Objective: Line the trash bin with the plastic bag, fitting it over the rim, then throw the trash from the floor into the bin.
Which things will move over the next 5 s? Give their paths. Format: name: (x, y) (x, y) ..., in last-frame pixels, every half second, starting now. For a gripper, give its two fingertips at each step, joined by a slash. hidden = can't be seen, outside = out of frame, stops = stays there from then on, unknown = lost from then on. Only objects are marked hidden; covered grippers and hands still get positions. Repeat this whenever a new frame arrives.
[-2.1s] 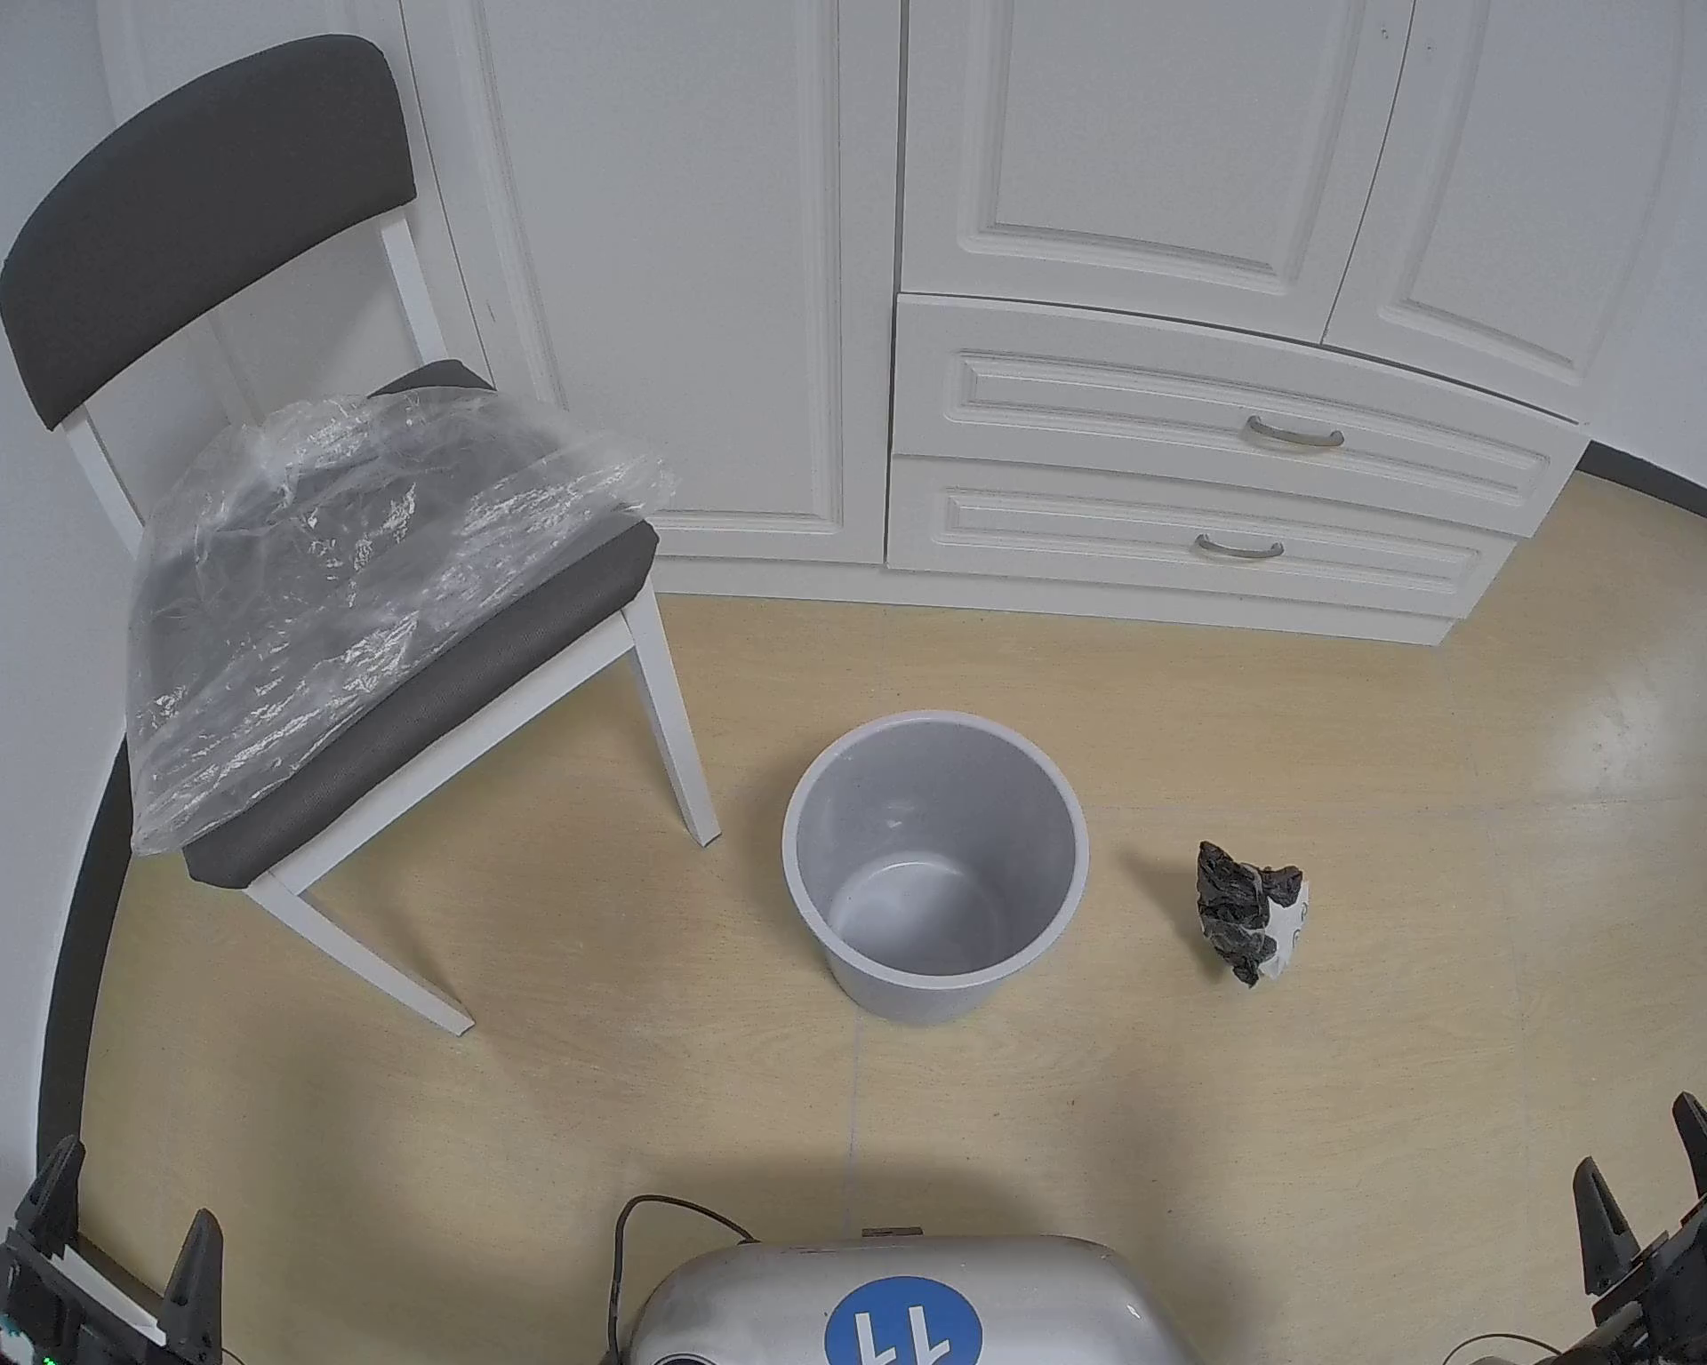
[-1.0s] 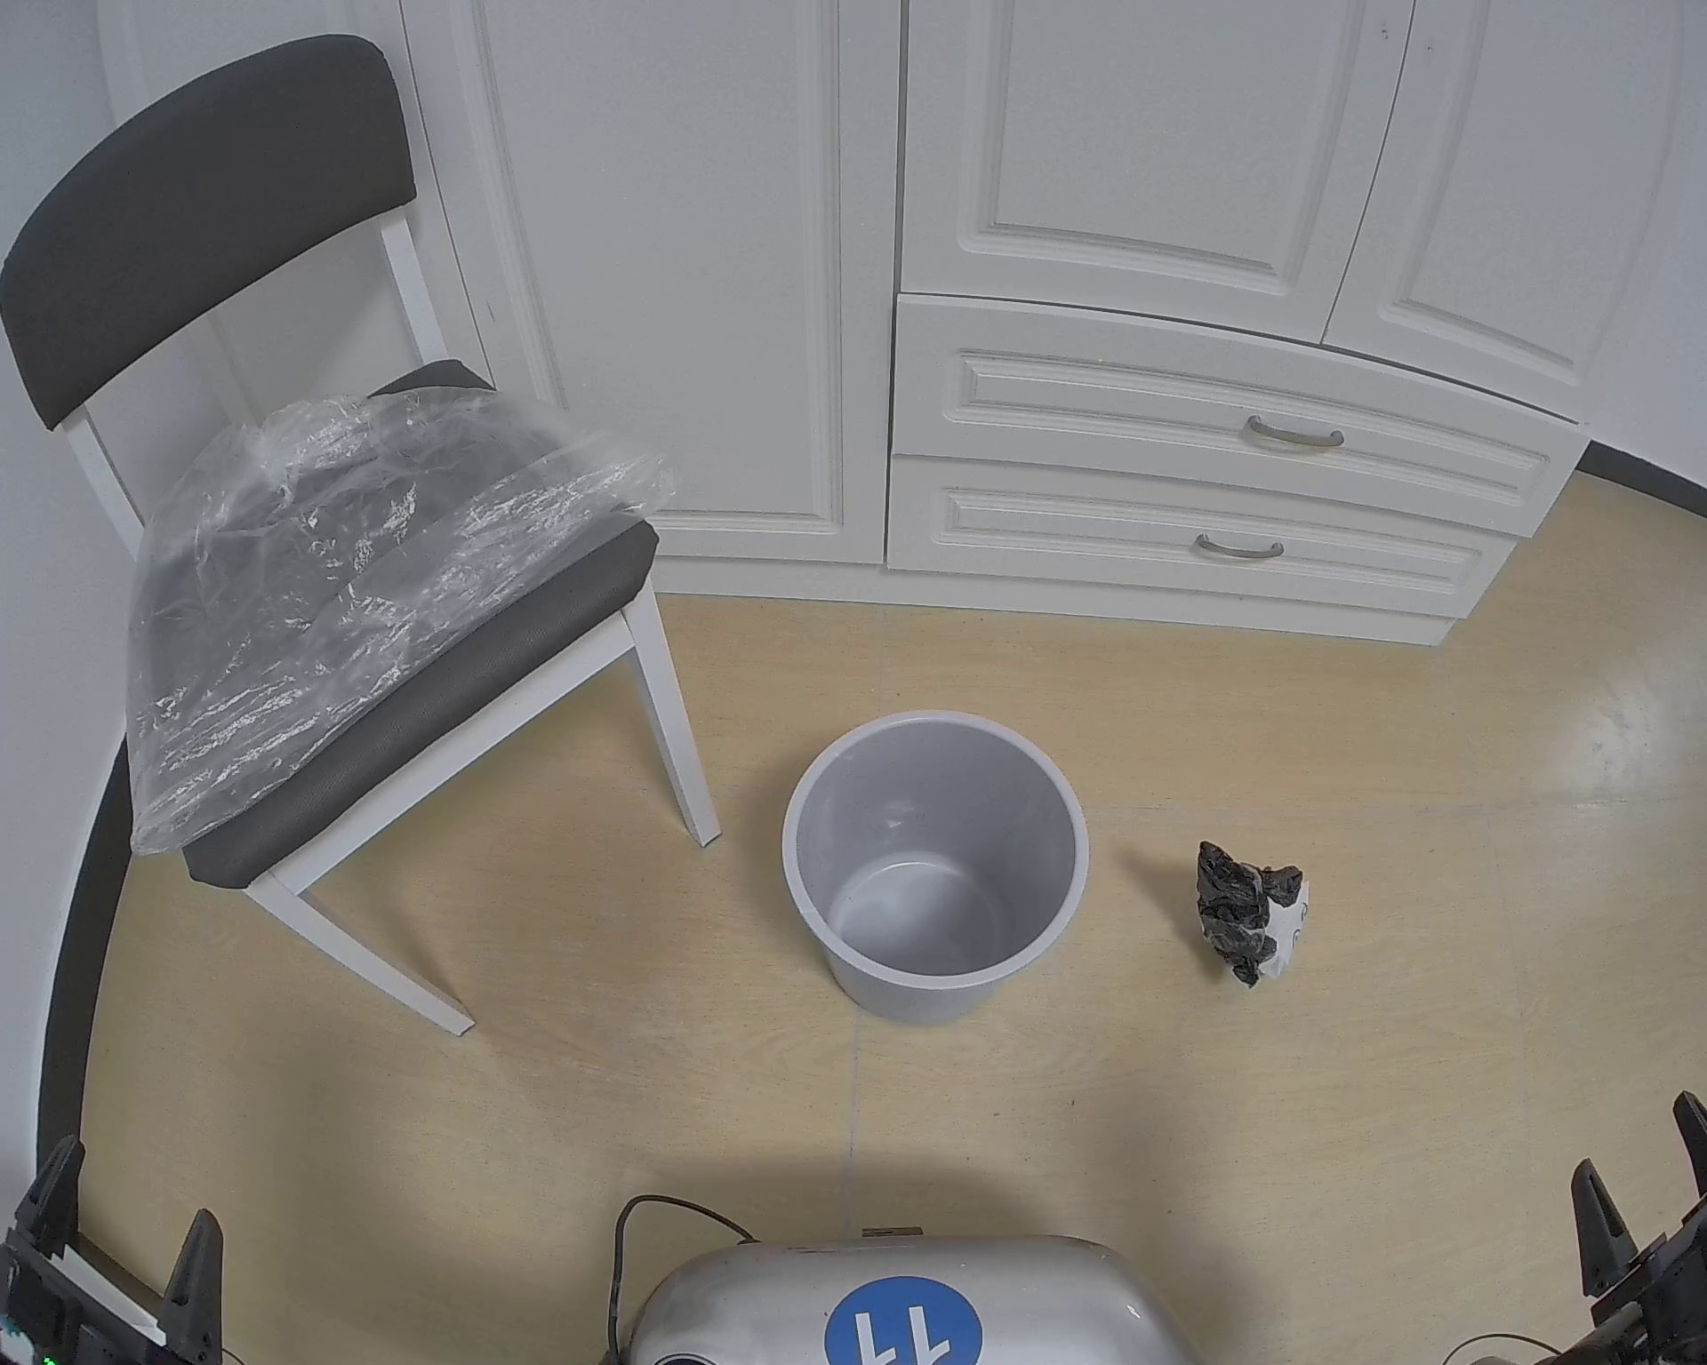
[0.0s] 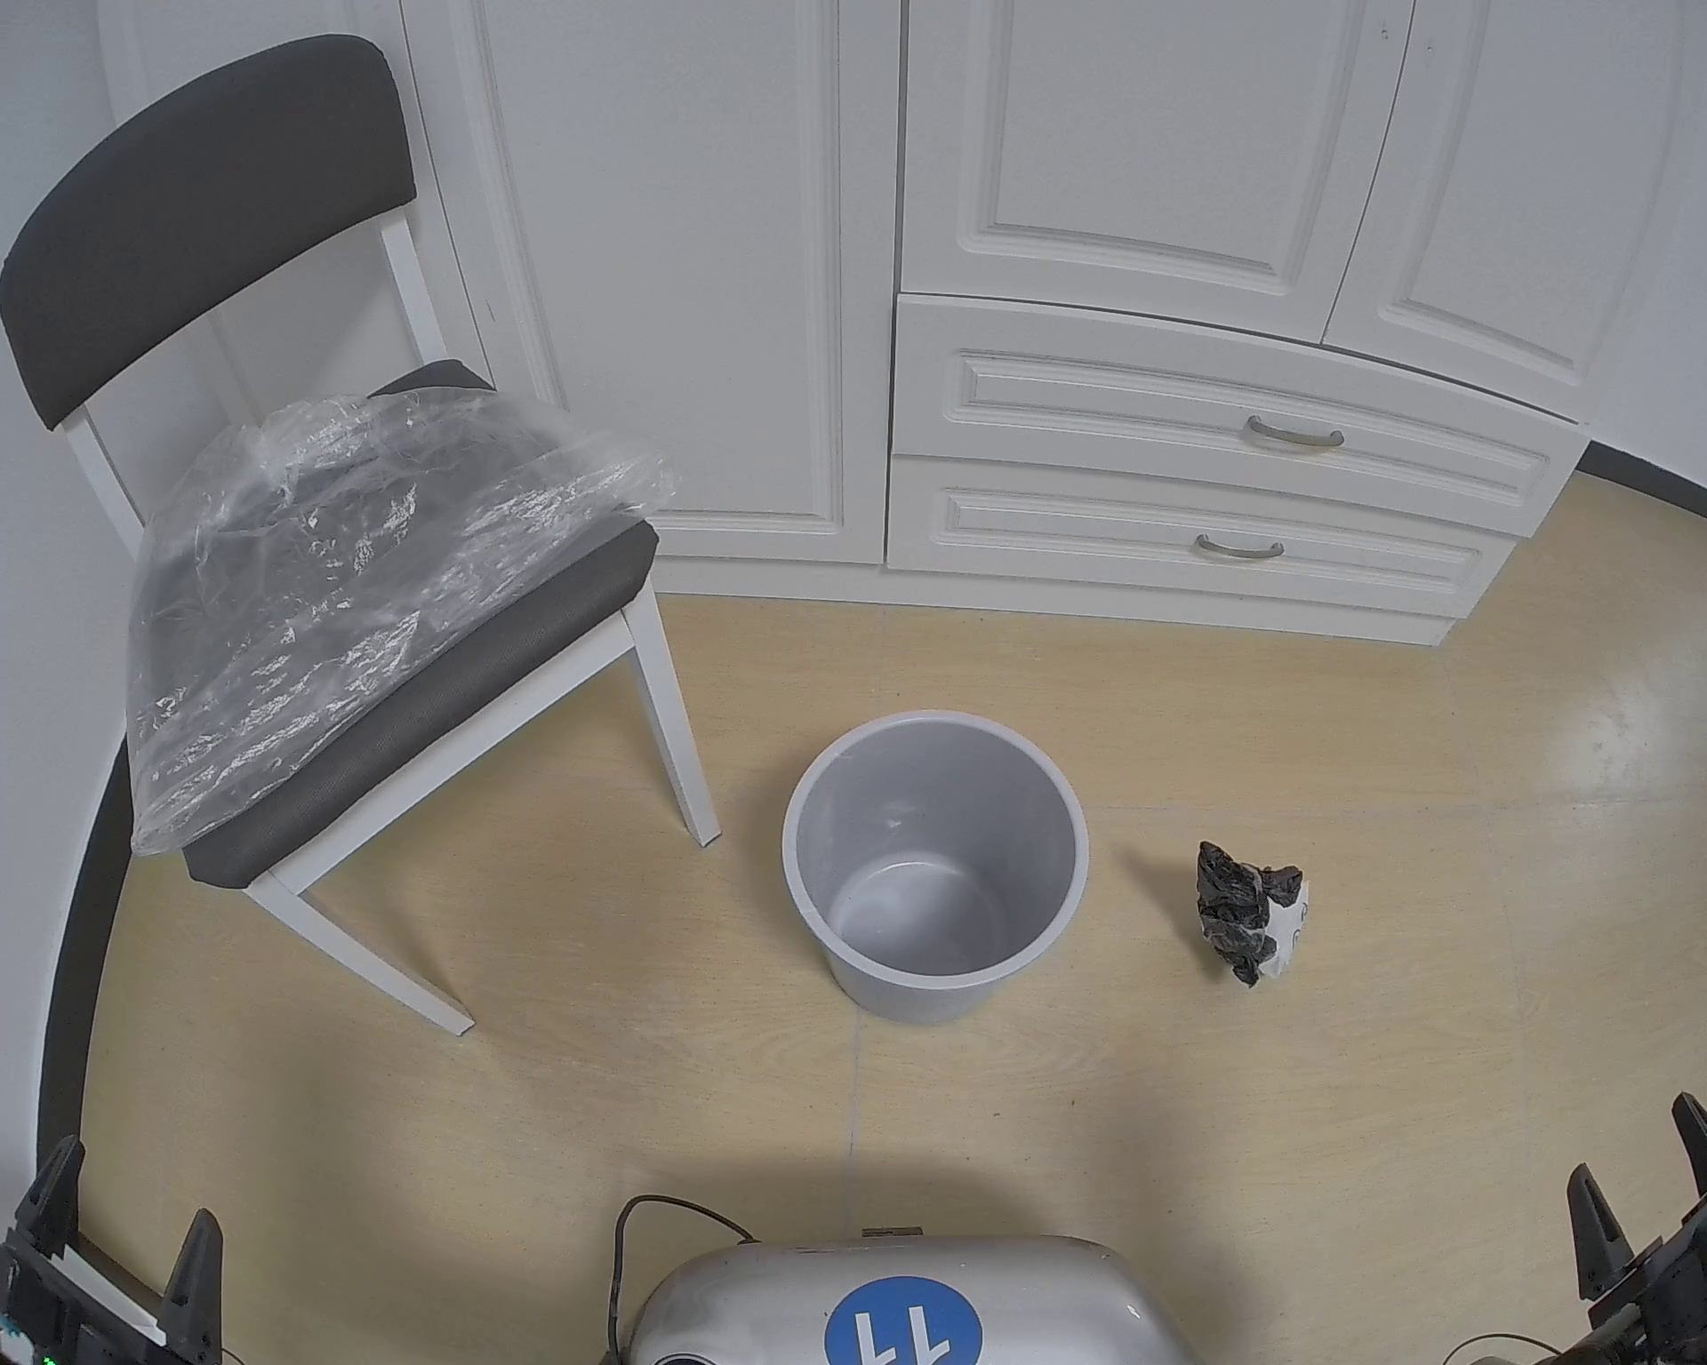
robot's left gripper: (80, 1144)/(206, 1213) (80, 1140)/(212, 1219) outside/(45, 1129) outside/(64, 1064) (6, 888)/(129, 928) (12, 846)/(112, 874) (42, 848)/(137, 873) (64, 827)/(156, 835) (69, 793)/(159, 782) (54, 728)/(139, 704) (36, 716)/(127, 702)
robot's right gripper: (1582, 1170)/(1678, 1101) (1574, 1179)/(1675, 1099) (1596, 1156)/(1686, 1089) (1702, 1035)/outside (1653, 737)/outside (1543, 570)/(1631, 633) (1479, 609)/(1573, 666) (1473, 613)/(1568, 669) (1483, 602)/(1576, 660) stops

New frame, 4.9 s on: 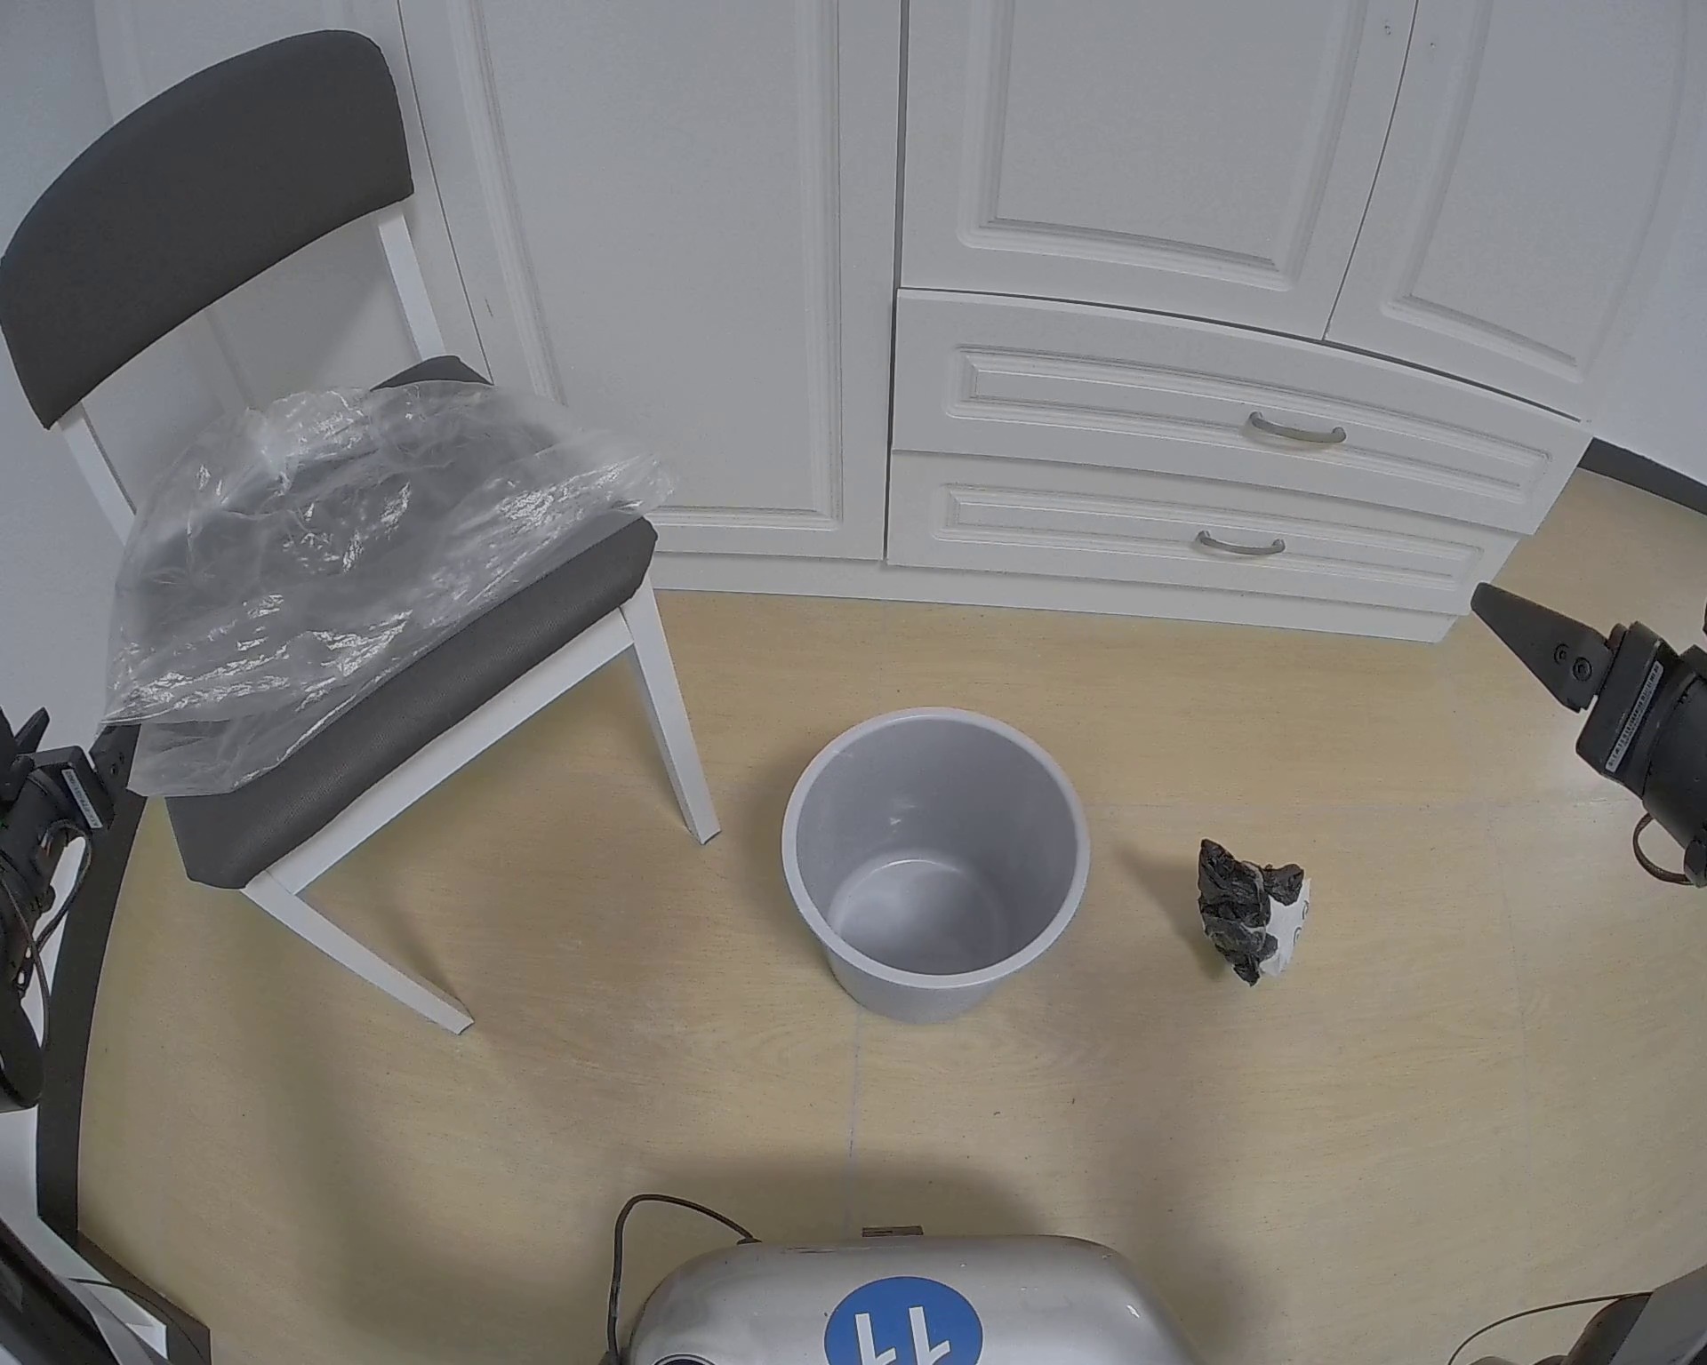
clear plastic bag: (352, 568) (336, 563) (304, 581) (325, 585) (401, 565) (464, 504) (544, 515) (572, 529) (553, 559) (522, 610) (491, 661)
robot's left gripper: (42, 718)/(131, 699) outside/(87, 678) (26, 674)/(31, 673) (47, 638)/(53, 638) (217, 447)/(224, 446) (260, 318)/(268, 316) (204, 269)/(210, 267) (182, 269)/(187, 267) (188, 281)/(194, 281) (159, 316)/(165, 318) (128, 377)/(133, 383)
robot's right gripper: (1484, 595)/(1575, 655) (1483, 598)/(1574, 657) (1480, 602)/(1572, 660) (1471, 638)/(1565, 679) (1456, 708)/(1558, 717) (1359, 745)/(1473, 739) (1279, 816)/(1405, 791) (1260, 826)/(1387, 802) (1203, 777)/(1339, 754) (1032, 788)/(1189, 768) (975, 840)/(1141, 811)

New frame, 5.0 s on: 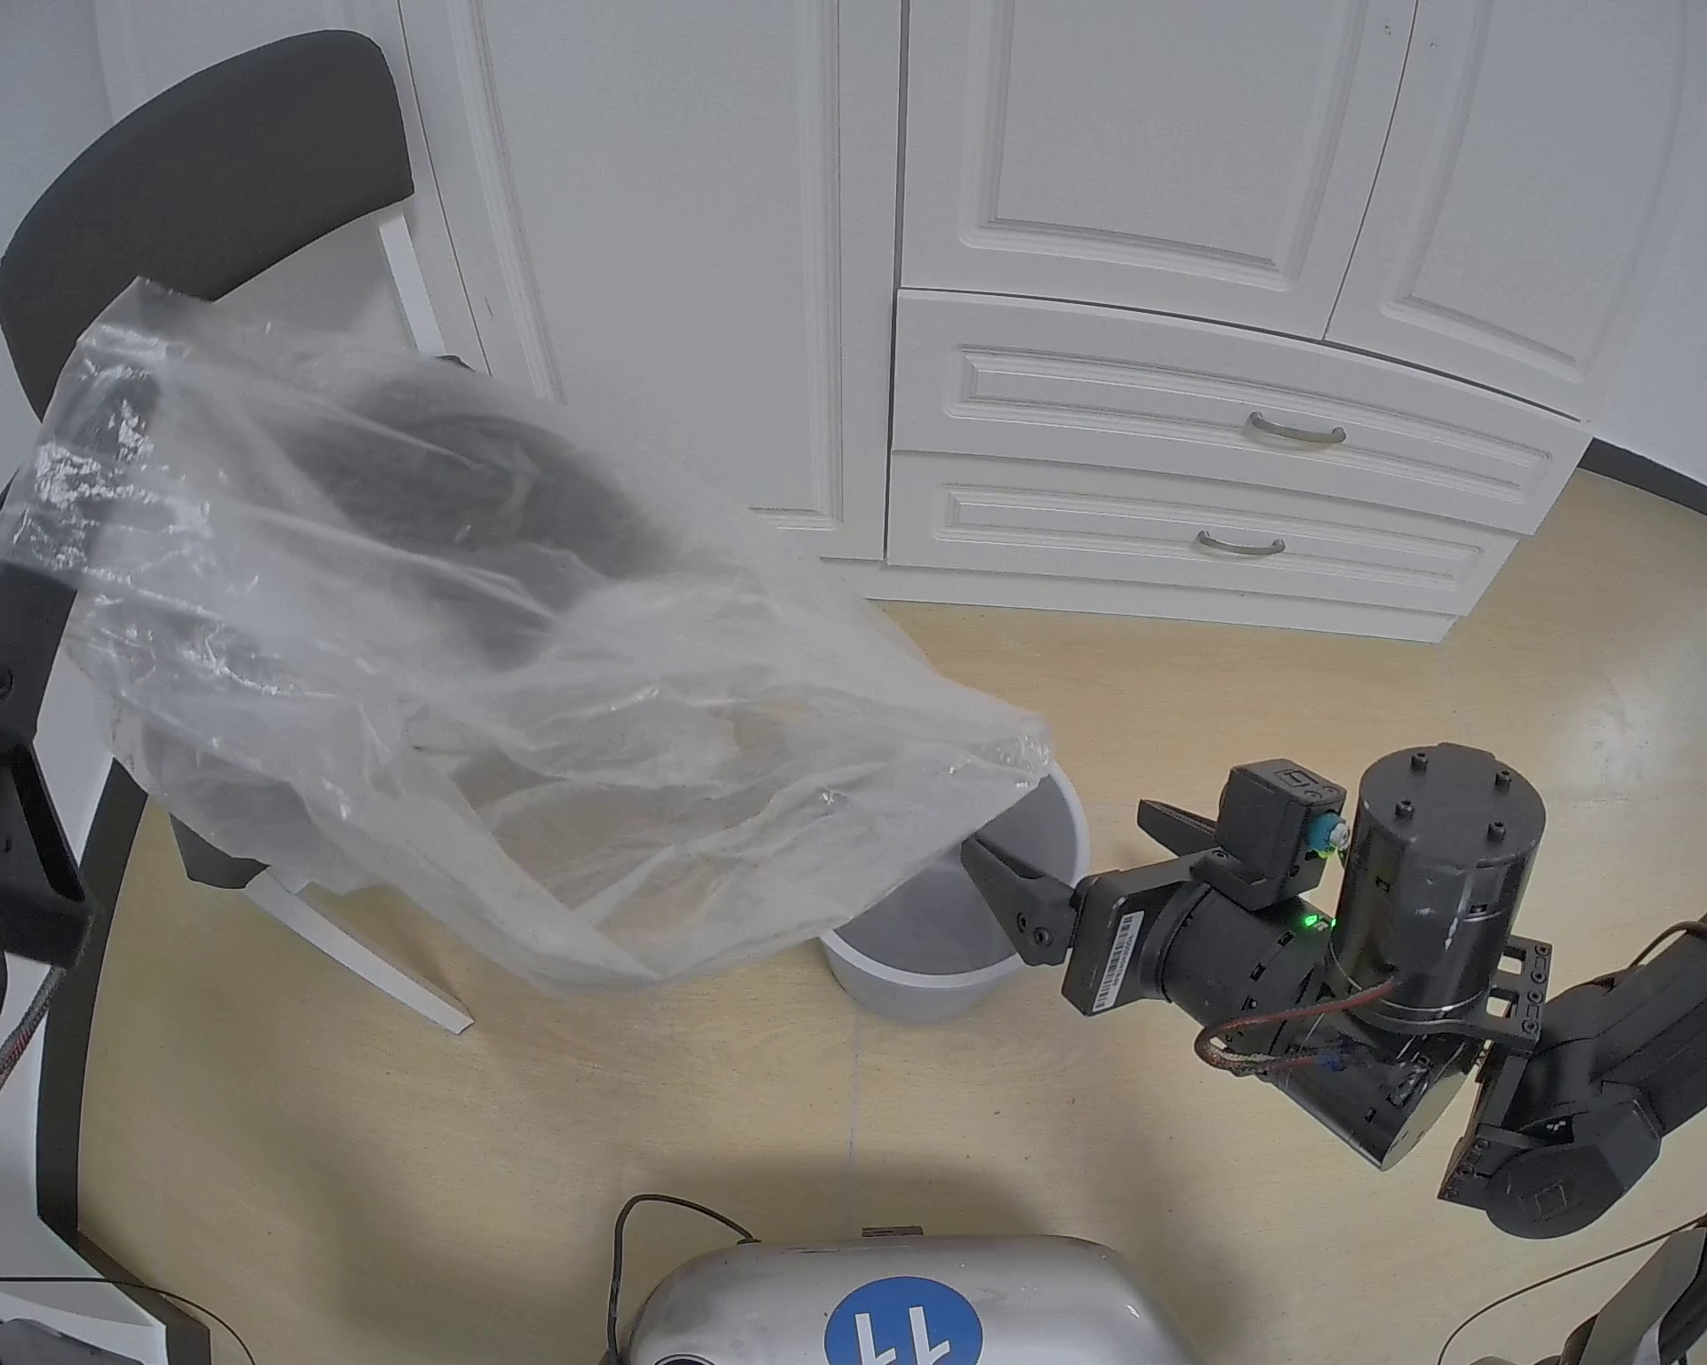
clear plastic bag: (491, 661) (464, 698) (459, 714) (483, 712) (452, 689) (422, 664) (393, 686) (374, 719) (363, 723) (380, 687) (408, 659)
robot's left gripper: (128, 377)/(133, 383) (111, 390)/(116, 396) (108, 391)/(113, 397) (105, 389)/(110, 396) (85, 368)/(89, 375) (67, 361)/(70, 369) (63, 359)/(66, 365) (63, 357)/(66, 364) (61, 353)/(64, 359) (33, 327)/(35, 332) (30, 330)/(31, 335)
robot's right gripper: (975, 840)/(1141, 811) (975, 844)/(1148, 804) (1036, 828)/(1208, 778) (996, 863)/(1166, 816) (935, 846)/(1096, 830) (897, 757)/(1037, 776) (857, 843)/(995, 843) (800, 904)/(946, 887) (783, 962)/(931, 932) (802, 968)/(939, 948) (824, 912)/(966, 894)

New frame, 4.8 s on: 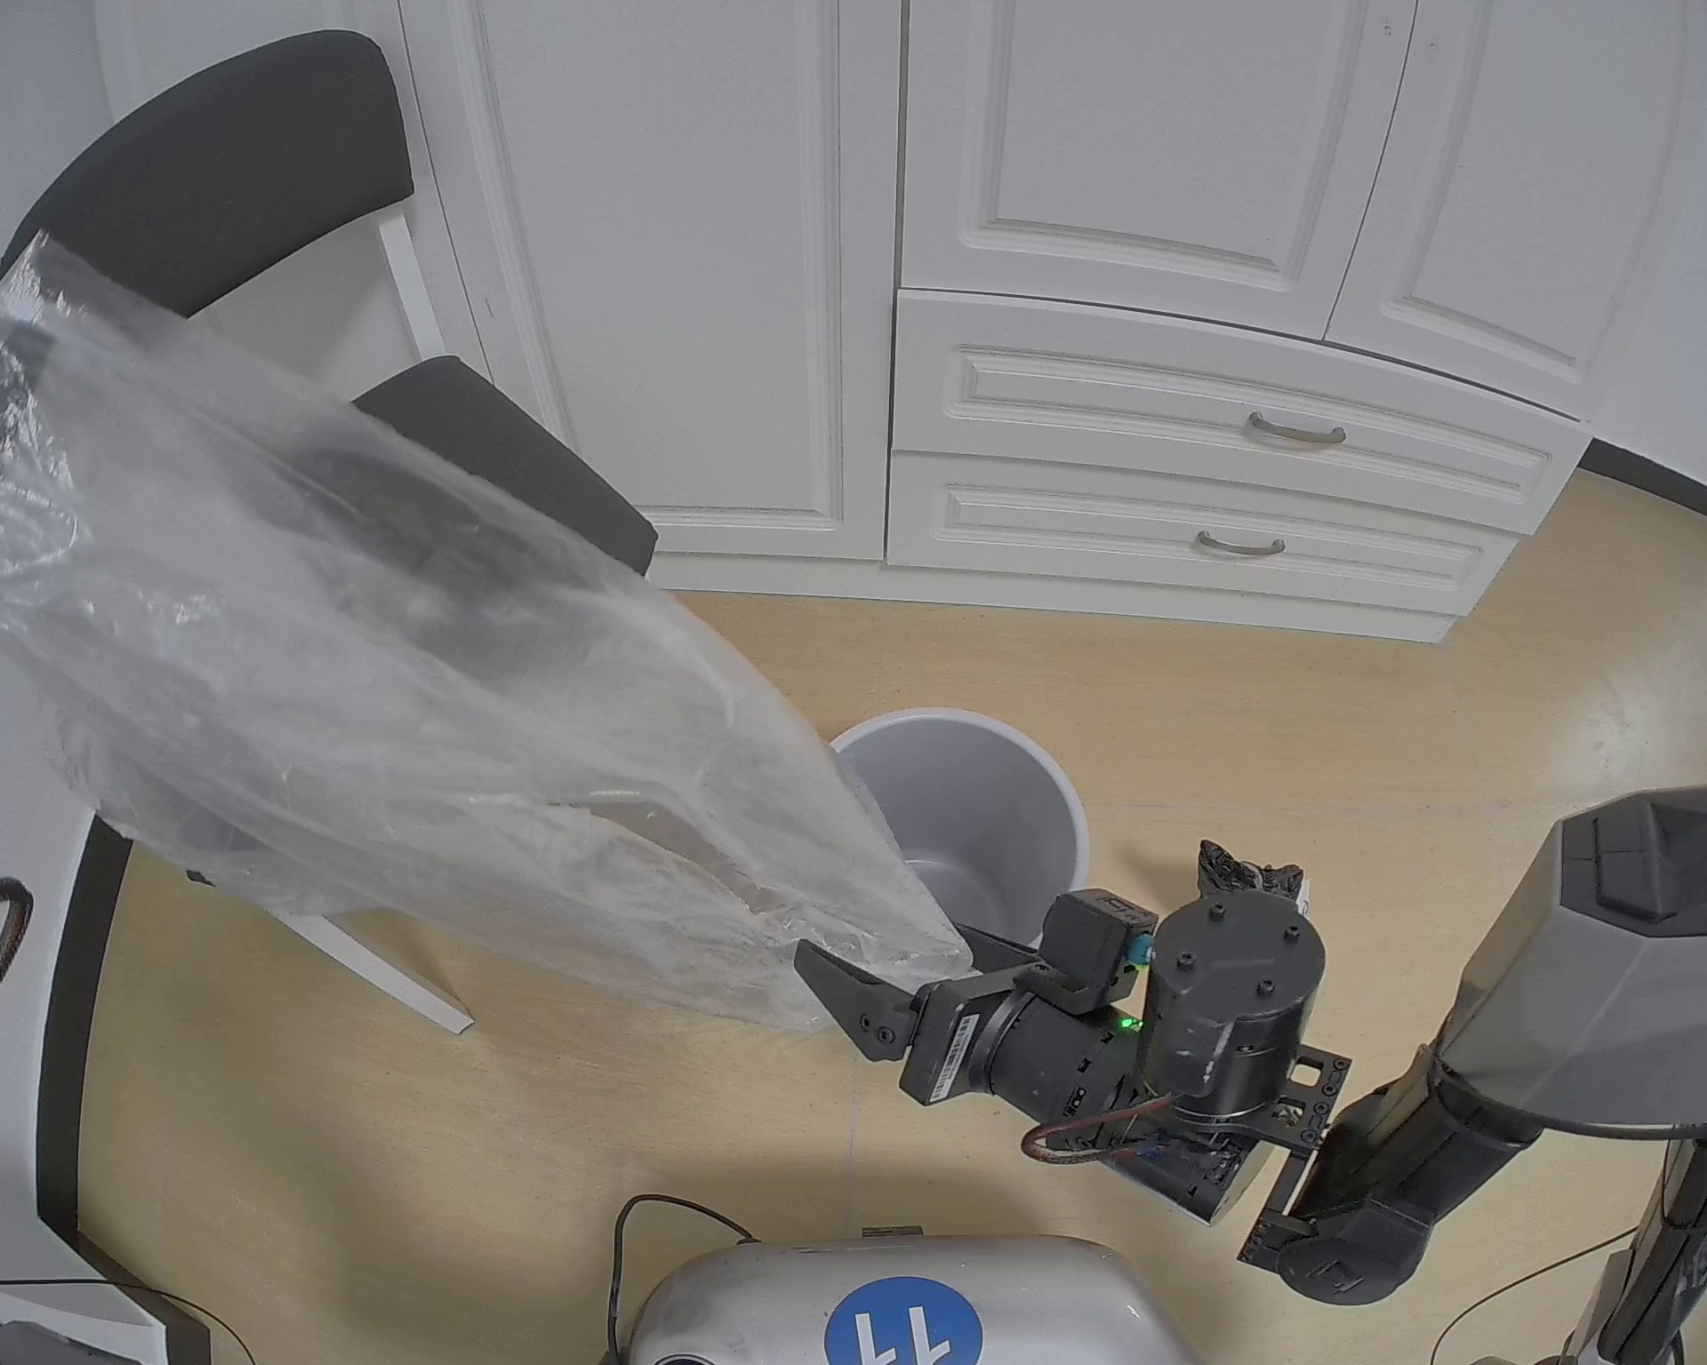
clear plastic bag: (395, 661) (428, 657) (422, 669) (410, 687) (529, 769) (675, 858) (798, 901) (845, 909) (814, 909) (802, 909) (792, 910)
robot's left gripper: (29, 326)/(30, 331) (31, 334)/(32, 340) (13, 325)/(14, 329) (9, 325)/(10, 330) (31, 343)/(31, 347) (364, 573)/(371, 581) (480, 702)/(489, 708) (466, 721)/(476, 725) (330, 714)/(340, 719) (288, 721)/(297, 725) (285, 719)/(294, 724)
robot's right gripper: (807, 950)/(946, 930) (862, 851)/(1004, 836) (860, 815)/(998, 810) (856, 838)/(984, 829) (932, 829)/(940, 829) (1028, 839)/(1034, 838) (1127, 821)/(1135, 819) (1201, 819)/(1209, 814) (1261, 845)/(1270, 839) (1313, 892)/(1321, 885) (1318, 924)/(1326, 917)

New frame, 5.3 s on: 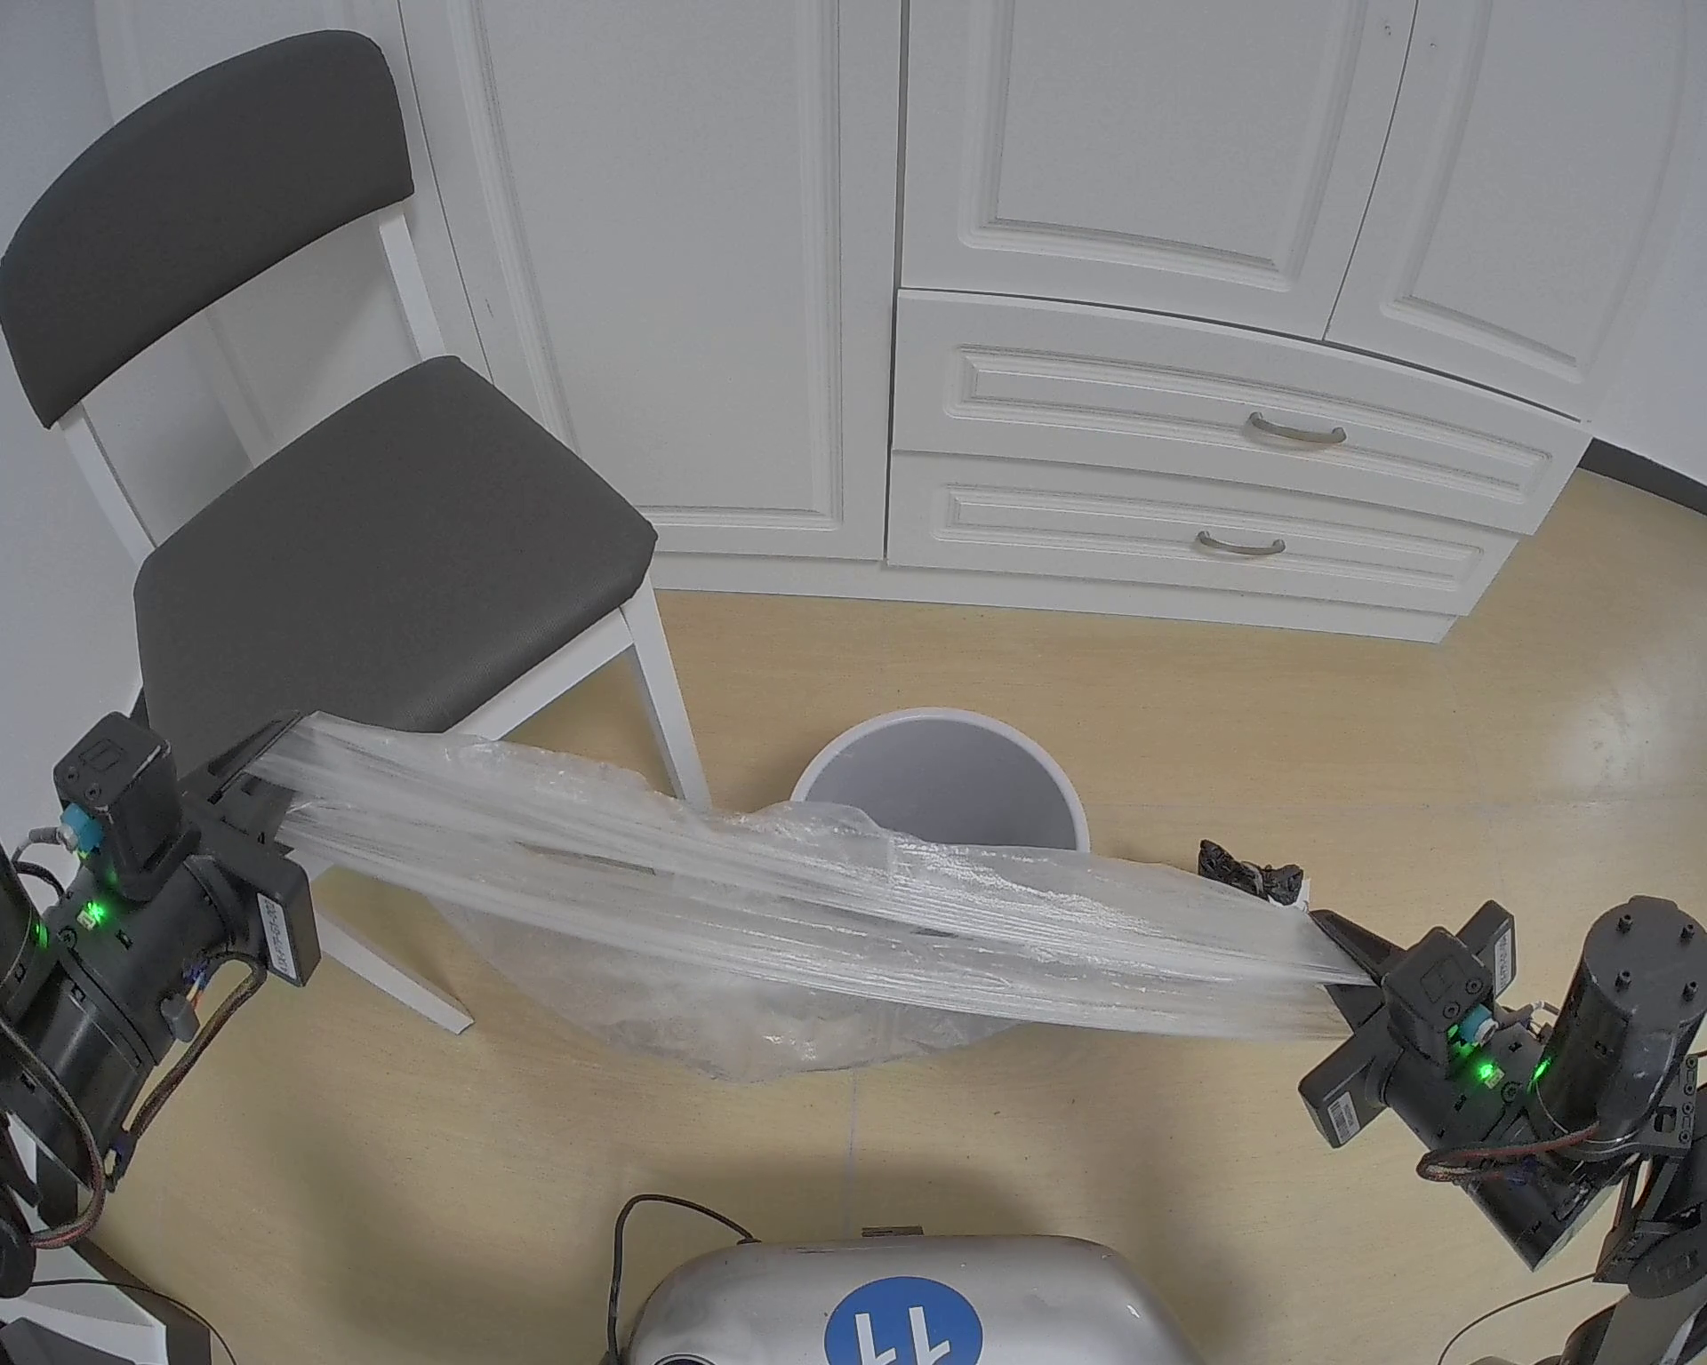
clear plastic bag: (792, 914) (798, 914) (837, 874) (843, 869) (827, 858) (811, 888) (835, 872) (896, 824) (927, 797) (930, 800) (941, 820)
robot's left gripper: (285, 722)/(294, 726) (299, 737)/(308, 742) (348, 751)/(358, 757) (360, 735)/(370, 741) (330, 729)/(340, 734) (323, 732)/(333, 737) (360, 702)/(370, 707) (456, 648)/(466, 652) (491, 681)/(500, 685) (485, 685)/(495, 689) (504, 705)/(513, 710)
robot's right gripper: (1318, 925)/(1326, 918) (1310, 919)/(1317, 913) (1304, 895)/(1313, 888) (1289, 867)/(1297, 861) (1293, 884)/(1301, 878) (1309, 916)/(1316, 909) (1313, 882)/(1321, 876) (1313, 793)/(1320, 786) (1378, 759)/(1385, 752) (1395, 780)/(1402, 774) (1398, 777)/(1404, 770)

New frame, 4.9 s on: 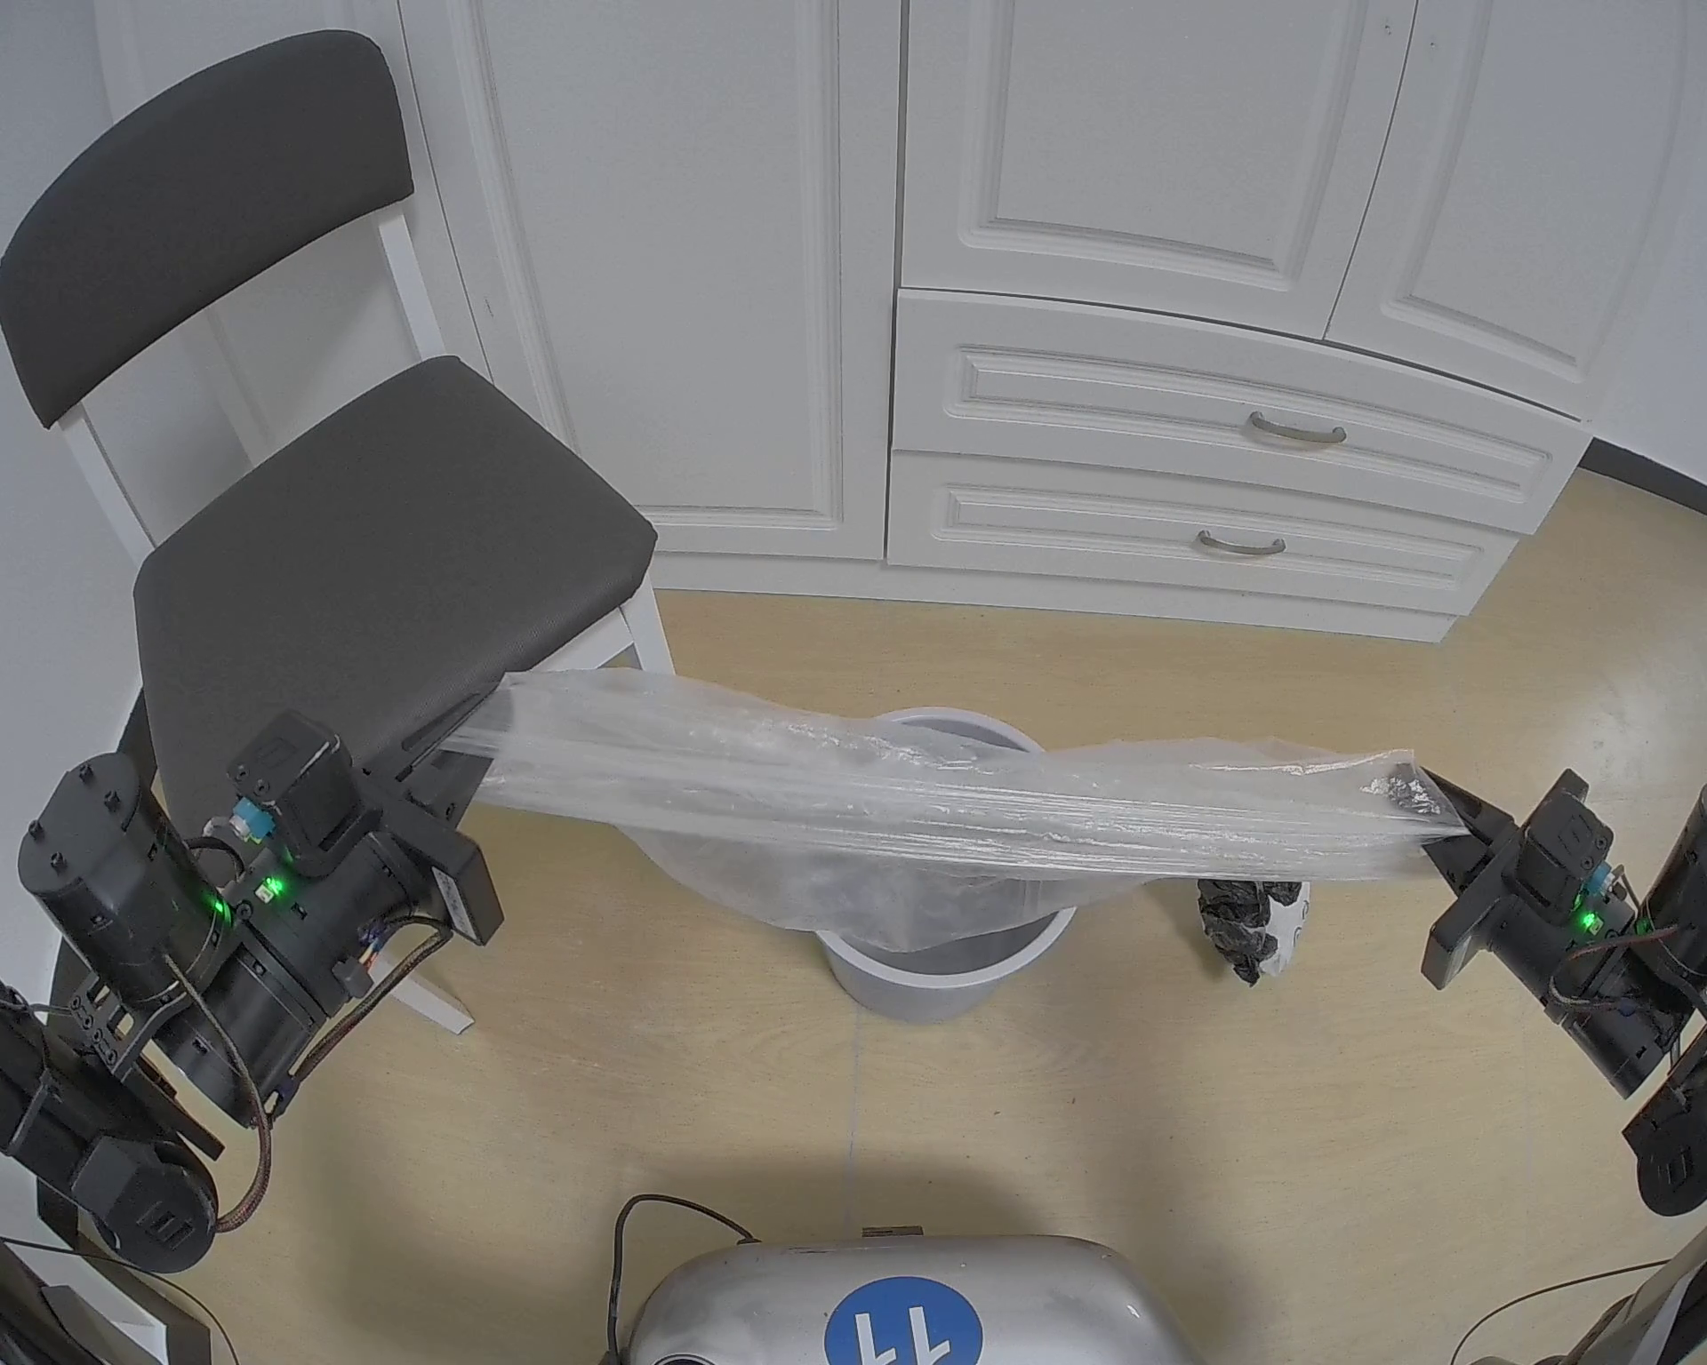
clear plastic bag: (928, 811) (992, 856) (1029, 890) (959, 863) (927, 820) (912, 842) (912, 878) (937, 869) (975, 841) (1018, 844) (1062, 848)
robot's left gripper: (490, 696)/(499, 700) (644, 678)/(652, 686) (855, 751)/(863, 760) (843, 727)/(851, 736) (839, 670)/(847, 676) (854, 719)/(862, 725) (881, 756)/(889, 762) (918, 753)/(926, 758) (943, 665)/(951, 666) (1045, 738)/(1053, 739) (1034, 724)/(1041, 724)
robot's right gripper: (1399, 780)/(1405, 774) (1358, 782)/(1364, 775) (1245, 819)/(1251, 812) (1124, 763)/(1131, 759) (1076, 741)/(1083, 738) (1053, 752)/(1059, 750) (1041, 807)/(1048, 806) (1077, 766)/(1083, 767) (1109, 748)/(1115, 749) (1147, 714)/(1153, 716) (1162, 693)/(1168, 695)

